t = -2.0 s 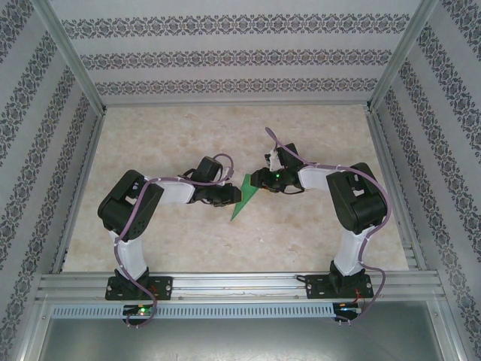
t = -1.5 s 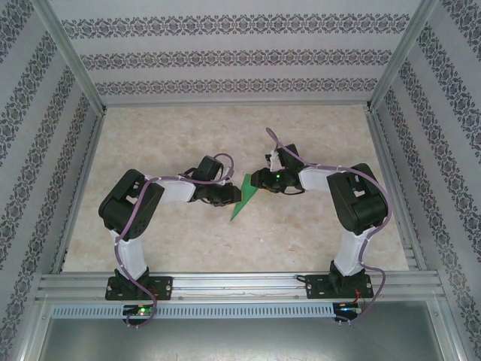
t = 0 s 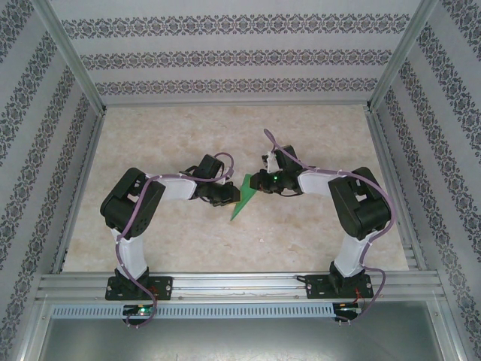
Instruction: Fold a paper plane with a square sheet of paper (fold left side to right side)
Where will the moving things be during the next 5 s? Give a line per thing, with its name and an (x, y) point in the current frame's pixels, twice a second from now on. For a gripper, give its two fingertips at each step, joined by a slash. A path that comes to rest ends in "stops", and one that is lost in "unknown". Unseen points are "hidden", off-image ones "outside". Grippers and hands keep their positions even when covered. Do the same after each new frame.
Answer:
robot's left gripper: (237, 203)/(240, 202) (237, 203)/(240, 202) (237, 203)/(240, 202) (237, 201)/(243, 199) (233, 190)/(237, 190) (243, 202)/(245, 201) (242, 204)/(245, 203) (241, 203)/(244, 203) stops

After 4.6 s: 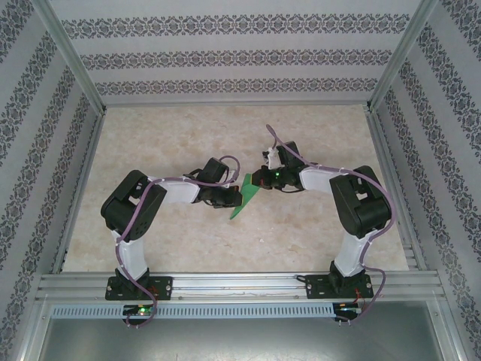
robot's right gripper: (250, 182)/(251, 183) (250, 188)/(250, 188) (253, 185)/(254, 185) (268, 173)/(268, 173) (262, 177)/(263, 178) (247, 195)/(247, 195) stops

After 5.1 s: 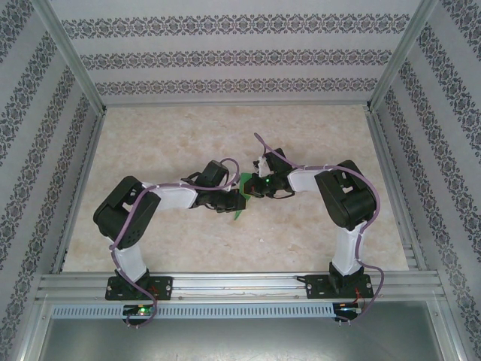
robot's left gripper: (244, 208)/(246, 207) (243, 210)/(245, 210) (242, 212)/(244, 211) (242, 213)/(243, 213) (238, 218)/(240, 218) (228, 228)/(230, 228) (240, 206)/(241, 206) (241, 208)/(242, 208) stops

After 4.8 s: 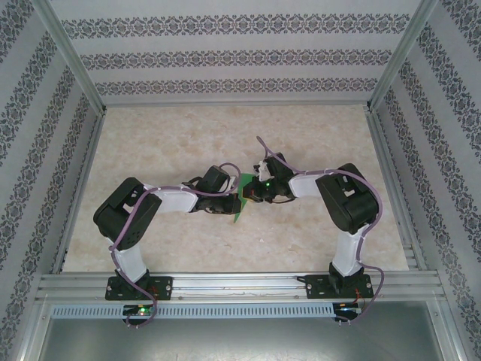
robot's left gripper: (239, 209)/(239, 209) (238, 209)/(238, 209) (238, 210)/(238, 210) (239, 210)/(239, 210) (238, 209)/(238, 209) (236, 210)/(236, 210) (247, 203)/(247, 203) (245, 202)/(245, 202) (245, 203)/(245, 203) (240, 211)/(241, 211) (234, 210)/(235, 210)
robot's right gripper: (242, 196)/(242, 196) (243, 191)/(243, 191) (251, 177)/(252, 177) (260, 166)/(260, 166) (246, 182)/(246, 182) (246, 190)/(246, 190) stops

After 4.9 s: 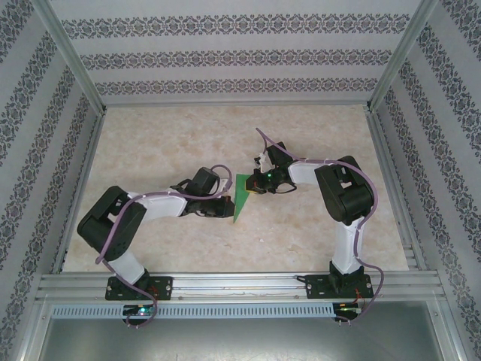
robot's left gripper: (234, 212)/(234, 212) (246, 214)/(246, 215) (243, 216)/(243, 216) (241, 219)/(241, 219) (235, 218)/(236, 218) (208, 194)/(214, 195) (183, 191)/(204, 194) (181, 190)/(203, 193) (179, 192)/(203, 195) (174, 189)/(198, 191) (175, 187)/(197, 184)
robot's right gripper: (246, 190)/(247, 190) (246, 190)/(246, 190) (246, 190)/(246, 190) (246, 190)/(246, 190) (246, 190)/(246, 190) (246, 181)/(255, 183) (240, 188)/(259, 187) (240, 191)/(256, 190) (245, 191)/(253, 190) (250, 185)/(250, 185) (250, 179)/(250, 179)

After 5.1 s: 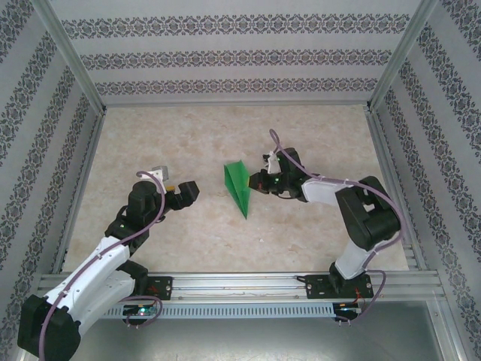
green folded paper: (238, 185) (243, 188) (245, 189) (245, 189) (245, 189) (245, 189) (246, 189) (247, 189) (248, 177) (249, 166) (259, 150)
robot's right gripper: (248, 184)/(248, 184) (251, 187)/(252, 188) (252, 188)/(256, 189) (254, 186)/(266, 188) (244, 196)/(257, 196) (242, 196)/(253, 195) (244, 197)/(250, 196) (246, 198)/(250, 198) (247, 199)/(248, 199) (251, 176)/(251, 176) (261, 159)/(261, 159)

